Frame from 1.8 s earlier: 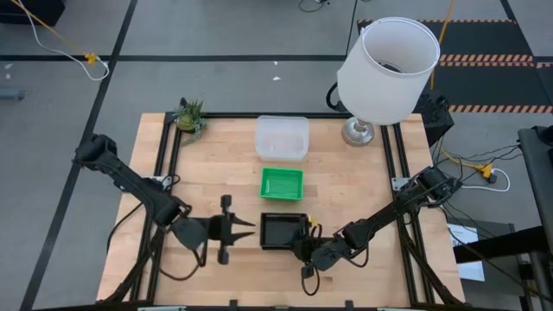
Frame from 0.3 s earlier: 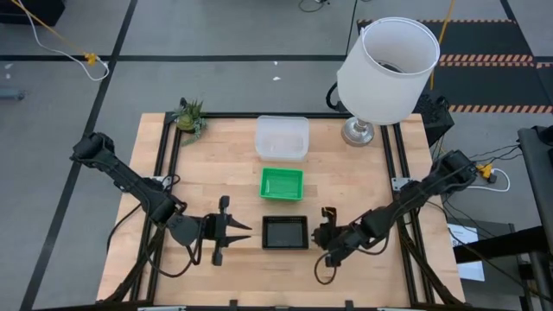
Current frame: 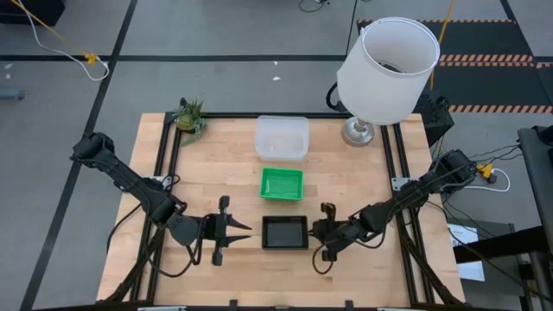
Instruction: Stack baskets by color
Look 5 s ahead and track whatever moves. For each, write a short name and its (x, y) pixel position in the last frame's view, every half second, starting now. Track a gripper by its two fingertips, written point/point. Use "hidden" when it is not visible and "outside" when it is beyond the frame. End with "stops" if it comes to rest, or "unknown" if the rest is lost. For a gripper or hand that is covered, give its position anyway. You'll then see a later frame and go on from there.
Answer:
robot's left gripper: (252, 230)/(252, 236) (253, 228)/(252, 234) (251, 195)/(252, 201) (251, 188)/(251, 189) (257, 190)/(257, 190) (262, 194)/(263, 195) (261, 195)/(261, 195) (257, 193)/(257, 194) (252, 194)/(252, 195) (243, 192)/(243, 193) (241, 192)/(241, 193)
robot's right gripper: (308, 234)/(308, 233) (306, 236)/(306, 235) (305, 226)/(306, 225) (304, 210)/(305, 209) (304, 200)/(305, 199) (305, 194)/(305, 193) (304, 194)/(304, 193) (301, 199)/(302, 197) (302, 203)/(302, 202) (319, 208)/(319, 207) (332, 201)/(332, 199)

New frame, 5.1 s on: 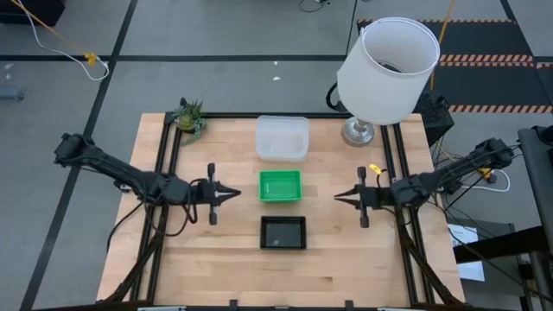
robot's left gripper: (241, 192)/(241, 193) (237, 190)/(237, 191) (237, 195)/(237, 195) (232, 195)/(232, 195) (232, 197)/(232, 197) (232, 197)/(232, 197) (232, 197)/(232, 197) (230, 198)/(230, 199) (223, 202)/(223, 202) (217, 196)/(217, 196) (216, 193)/(216, 193)
robot's right gripper: (333, 198)/(333, 196) (338, 198)/(338, 197) (339, 199)/(338, 198) (344, 196)/(343, 195) (349, 193)/(349, 192) (347, 191)/(347, 191) (345, 187)/(345, 187) stops

